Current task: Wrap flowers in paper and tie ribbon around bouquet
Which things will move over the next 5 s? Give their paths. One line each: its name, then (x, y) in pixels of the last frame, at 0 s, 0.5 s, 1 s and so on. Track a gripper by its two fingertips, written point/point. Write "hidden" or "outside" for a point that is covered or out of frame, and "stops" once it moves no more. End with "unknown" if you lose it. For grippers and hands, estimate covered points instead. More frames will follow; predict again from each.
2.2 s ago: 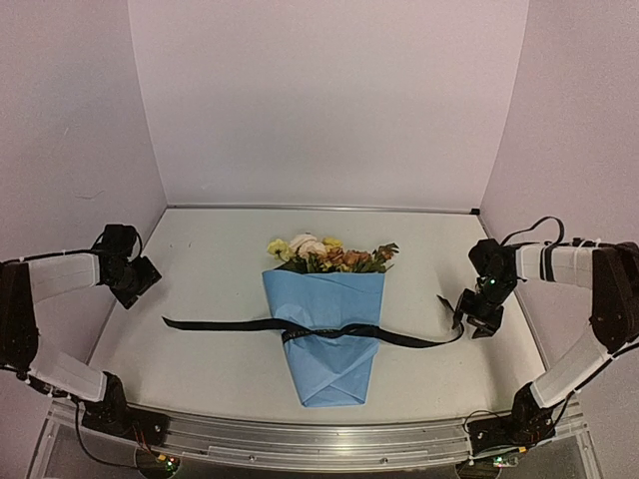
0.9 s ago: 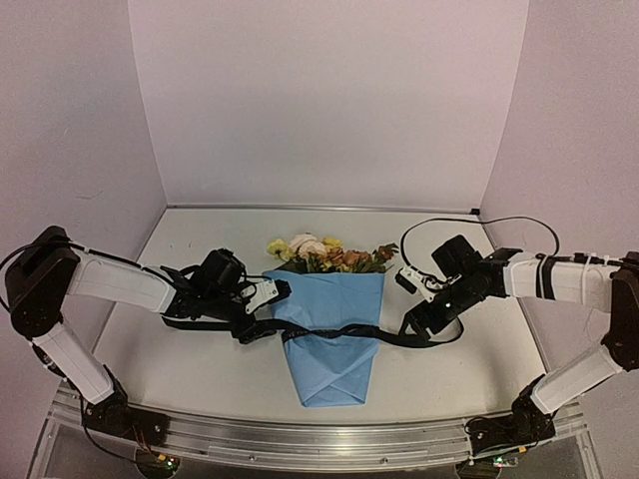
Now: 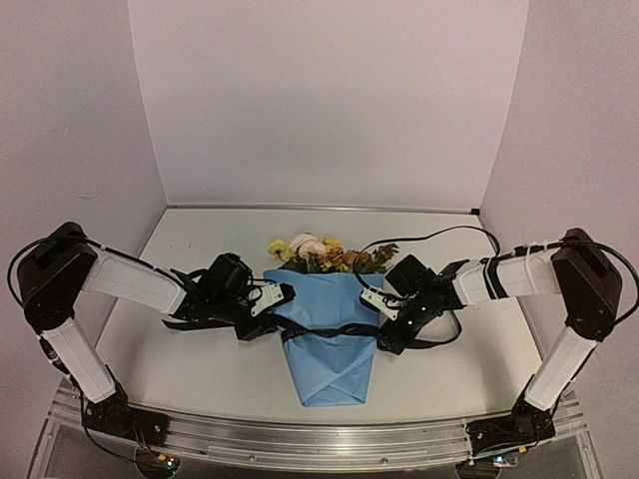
bouquet in blue paper: (327, 312) (328, 312) (329, 312) (322, 298) (313, 294) (307, 297) (315, 304) (315, 304) (315, 304) (315, 305) (322, 307)
black ribbon: (319, 332) (319, 329) (319, 325) (314, 319) (303, 321) (298, 326) (304, 330) (308, 330) (308, 330) (308, 331) (318, 335)
left gripper: (246, 339)/(276, 328) (251, 332)/(272, 322) (256, 325)/(267, 316) (210, 315)/(215, 309) (177, 312)/(180, 308) (166, 317)/(170, 312) (155, 322)/(172, 308) (218, 286)/(231, 272) (235, 334)/(257, 325) (249, 342)/(275, 335) (279, 345)/(290, 336)
right gripper: (379, 344)/(397, 353) (380, 330)/(395, 340) (380, 316)/(392, 326) (408, 323)/(416, 329) (429, 335)/(435, 339) (440, 337)/(447, 341) (444, 346)/(467, 348) (411, 341)/(435, 342) (384, 351)/(405, 353) (375, 352)/(391, 359) (391, 359)/(405, 372)

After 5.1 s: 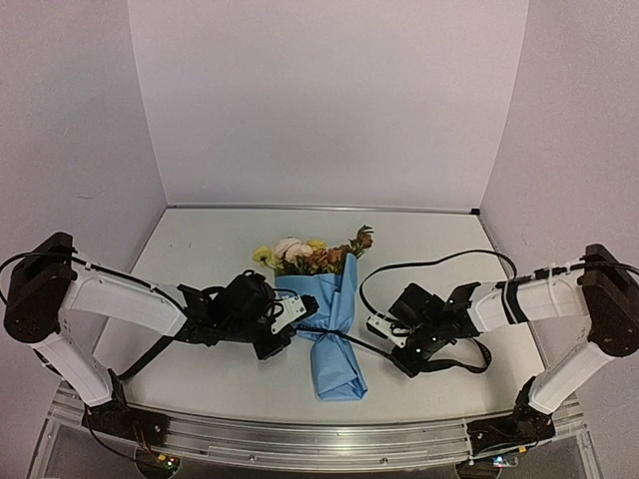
black ribbon: (319, 335) (323, 342) (339, 348) (339, 349) (337, 348) (336, 347) (336, 347) (336, 347) (344, 346) stops
left gripper: (283, 345)/(292, 336) (292, 334)/(301, 322) (332, 352)/(343, 344) (349, 360)/(375, 348) (338, 349)/(371, 329) (287, 360)/(312, 334) (289, 397)/(312, 384) (308, 386)/(323, 382) (345, 350)/(362, 341) (366, 333)/(385, 322) (369, 338)/(388, 329)
right gripper: (393, 360)/(407, 373) (387, 353)/(401, 370) (381, 345)/(391, 360) (389, 342)/(398, 355) (402, 343)/(421, 344) (410, 346)/(434, 341) (413, 349)/(437, 342) (413, 349)/(437, 342) (435, 349)/(459, 342) (441, 337)/(462, 332) (430, 314)/(446, 313)

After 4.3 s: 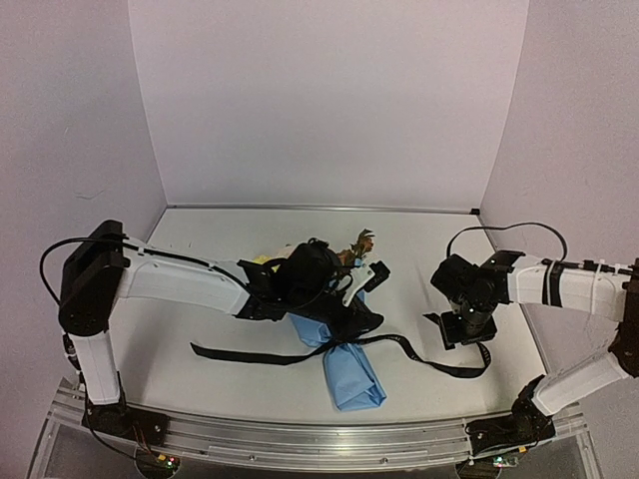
black ribbon: (347, 345) (344, 344) (340, 343) (336, 341) (330, 341) (324, 341) (324, 341) (322, 341) stops
left gripper: (364, 330)/(383, 318) (367, 336)/(386, 325) (370, 341)/(389, 332) (373, 346)/(392, 339) (330, 304)/(359, 289) (325, 283)/(348, 271) (333, 274)/(347, 267) (326, 270)/(335, 262) (318, 271)/(326, 263) (310, 281)/(318, 273) (302, 291)/(311, 283)
right gripper: (446, 348)/(470, 341) (435, 325)/(454, 322) (424, 302)/(437, 302) (413, 278)/(420, 282) (366, 267)/(373, 271) (351, 269)/(359, 273) (365, 284)/(380, 286) (391, 307)/(415, 303) (401, 320)/(429, 316) (394, 323)/(414, 325) (387, 327)/(400, 334)

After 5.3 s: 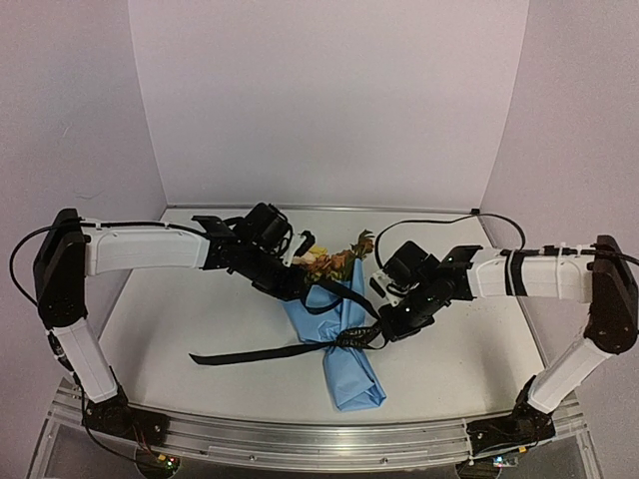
bouquet in blue paper: (329, 314) (332, 313) (332, 313) (333, 313) (340, 310) (344, 308) (344, 308) (346, 307) (347, 309) (351, 326) (349, 331)
black ribbon: (318, 337) (314, 338) (315, 342) (317, 341) (314, 344) (313, 346) (323, 342) (330, 339) (331, 341) (326, 353) (321, 358)
left gripper: (298, 296)/(307, 289) (294, 326)/(303, 322) (309, 336)/(318, 332) (326, 323)/(335, 320) (315, 337)/(326, 335) (317, 343)/(328, 340) (365, 322)/(375, 317) (381, 315)/(391, 308) (383, 323)/(392, 316) (360, 349)/(370, 343) (347, 367)/(356, 361)
right gripper: (382, 329)/(391, 339) (372, 305)/(380, 315) (363, 301)/(371, 312) (363, 299)/(371, 309) (362, 291)/(370, 300) (361, 286)/(368, 294) (360, 290)/(368, 296) (368, 294)/(377, 299) (375, 304)/(383, 308) (371, 329)/(380, 334) (363, 318)/(372, 325)

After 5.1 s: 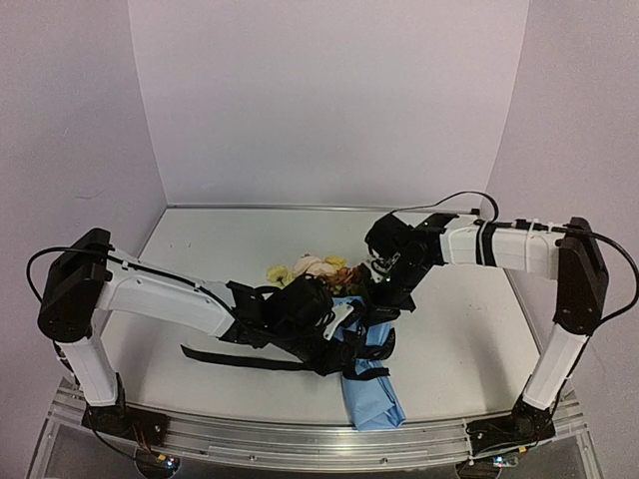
black ribbon: (321, 359) (329, 360) (331, 357) stops
left gripper: (345, 369)/(354, 363) (360, 375)/(369, 369) (378, 374)/(387, 367) (376, 377)/(389, 370) (356, 387)/(386, 376) (336, 354)/(364, 342) (323, 328)/(348, 316) (335, 330)/(358, 322) (338, 328)/(363, 321) (333, 325)/(360, 316) (326, 324)/(354, 311)
right gripper: (362, 316)/(370, 323) (365, 304)/(373, 311) (362, 303)/(371, 310) (363, 307)/(372, 315) (367, 310)/(376, 318) (365, 313)/(374, 321) (364, 316)/(373, 323) (368, 320)/(377, 327) (370, 323)/(379, 330) (368, 331)/(379, 339) (364, 342)/(379, 353)

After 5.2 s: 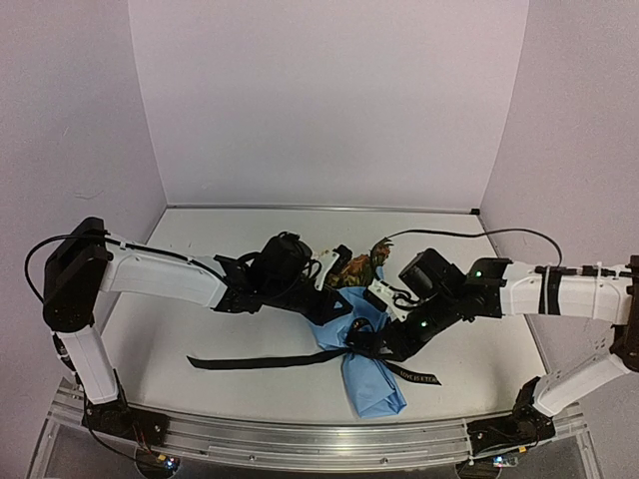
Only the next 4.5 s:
left gripper: (323, 323)/(351, 309) (348, 336)/(370, 323) (366, 344)/(383, 333) (363, 338)/(376, 333) (353, 329)/(363, 325) (342, 328)/(352, 322) (337, 326)/(348, 320) (338, 327)/(348, 321) (336, 328)/(346, 322) (326, 335)/(336, 329)
right gripper: (362, 346)/(378, 357) (392, 350)/(412, 365) (408, 356)/(430, 372) (388, 365)/(412, 379) (367, 358)/(388, 372) (367, 351)/(384, 365) (374, 340)/(389, 355) (379, 339)/(393, 356) (381, 346)/(394, 363) (379, 355)/(391, 374)

